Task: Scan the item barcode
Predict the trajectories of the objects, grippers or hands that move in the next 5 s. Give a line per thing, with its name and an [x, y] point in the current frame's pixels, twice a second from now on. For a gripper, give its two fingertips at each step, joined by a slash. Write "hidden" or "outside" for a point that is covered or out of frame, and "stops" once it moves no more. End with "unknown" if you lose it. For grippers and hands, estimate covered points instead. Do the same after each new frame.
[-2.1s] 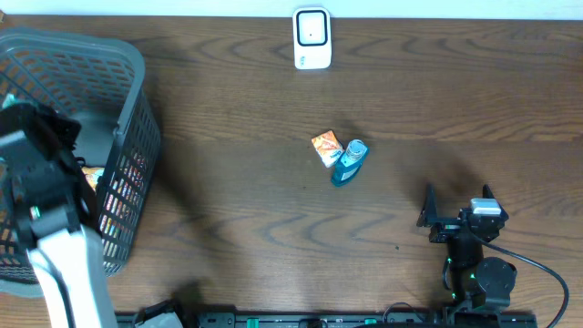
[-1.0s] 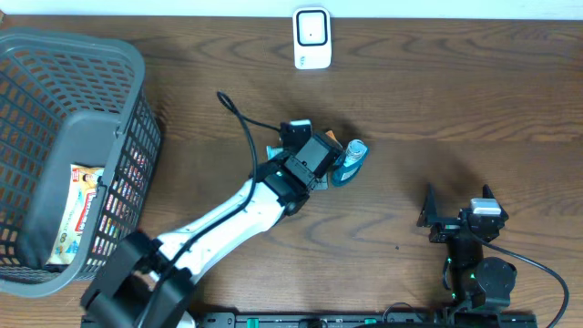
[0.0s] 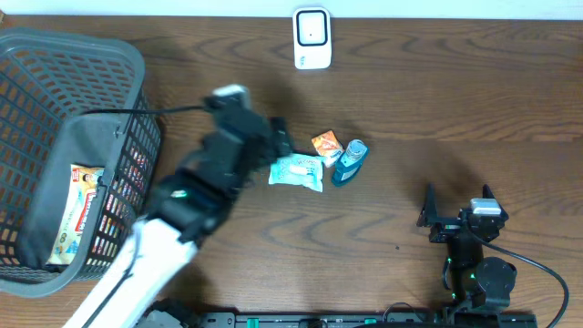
yellow snack bag: [78, 214] [78, 214] [78, 214] [82, 216] [83, 217] [83, 217] [80, 215] [41, 137] [102, 94] [230, 83] [291, 69]
robot's left gripper: [233, 131]/[279, 118] [51, 139]/[90, 90] [47, 225]/[65, 173] [101, 252]/[82, 212] [105, 237]/[79, 202] [97, 229]/[93, 224] [82, 215]/[81, 213] [23, 172]/[22, 170] [94, 103]/[94, 102] [220, 75]/[221, 74] [283, 71]/[285, 70]

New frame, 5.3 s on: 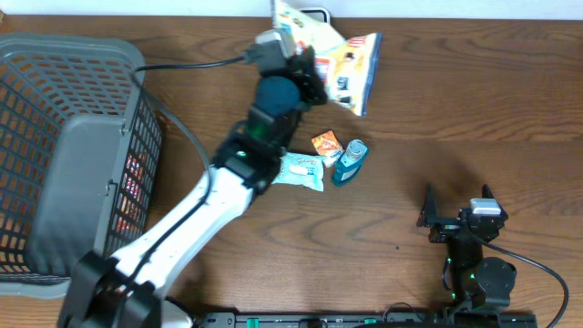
yellow snack bag: [328, 60] [373, 93] [331, 87] [262, 109] [269, 128] stops
robot's left gripper: [314, 51]/[316, 50] [355, 80]/[357, 80] [308, 76]/[309, 76] [249, 103]/[250, 102] [252, 127]/[255, 124] [256, 139]/[285, 118] [179, 91]/[230, 66] [29, 178]/[31, 117] [83, 197]/[54, 152] [127, 191]/[100, 162] [138, 196]/[114, 171]

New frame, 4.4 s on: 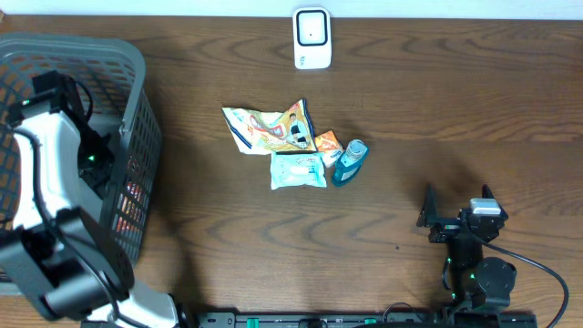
red candy bar: [127, 196] [124, 194] [112, 190] [100, 186] [97, 186] [97, 186] [97, 186] [97, 186] [97, 186] [97, 186] [92, 182]
robot's left gripper: [122, 190]/[95, 159] [138, 197]/[114, 171] [113, 200]/[93, 169] [78, 192]/[82, 154] [94, 189]/[83, 149] [106, 193]/[82, 160] [110, 211]/[83, 182] [105, 208]/[77, 178] [105, 202]/[79, 171] [104, 199]/[91, 174] [98, 187]/[98, 186]

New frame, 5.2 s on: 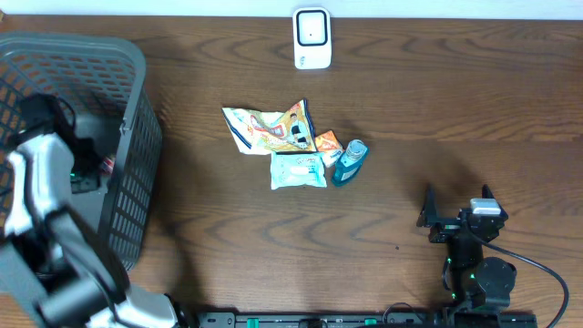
red candy bar: [89, 180] [41, 143] [114, 105] [251, 122] [270, 142] [256, 159] [252, 191] stops
robot's left gripper: [87, 173]/[87, 172] [13, 140]/[13, 138] [122, 101]/[123, 100] [268, 122]/[270, 122] [273, 156]/[274, 156] [252, 161]/[255, 160] [226, 143]/[269, 134] [146, 40]/[212, 22] [54, 49]/[142, 32] outside/[81, 68] outside/[8, 200]

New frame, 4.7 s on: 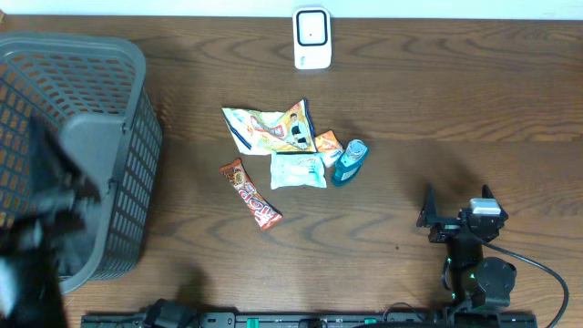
robot's left gripper: outside/[46, 115] outside outside outside outside [50, 211]/[119, 233] [96, 187]/[150, 192] [154, 178]/[202, 188] [172, 180]/[215, 182] [169, 191]/[211, 189] [170, 196]/[212, 193]
robot's right gripper: [430, 185]/[481, 186] [430, 185]/[481, 186] [430, 185]/[481, 186] [430, 185]/[481, 186] [430, 185]/[481, 186] [430, 185]/[481, 186] [438, 184]/[491, 187] [427, 184]/[475, 186] [412, 187]/[445, 186] [404, 191]/[437, 187] [408, 182]/[445, 188]

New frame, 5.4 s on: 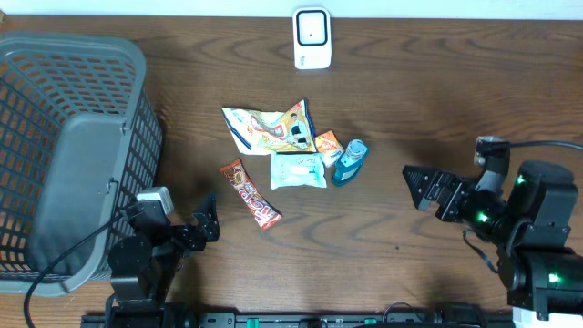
teal mouthwash bottle: [350, 163] [350, 163] [350, 163] [349, 163] [349, 163] [349, 163] [348, 163] [347, 163] [346, 160] [342, 153] [338, 145]
small orange packet: [328, 148] [328, 148] [328, 148] [328, 148] [328, 148] [328, 148] [328, 148] [328, 148] [327, 147] [325, 141] [323, 132]
robot's right gripper: [406, 167]/[443, 175] [371, 155]/[402, 114] [385, 111]/[407, 57] [366, 143]/[367, 98] [360, 163]/[353, 120] [361, 166]/[354, 124] [360, 169]/[353, 129] [355, 170]/[348, 132] [349, 173]/[343, 138] [337, 151]/[337, 140] [327, 126]/[334, 117]

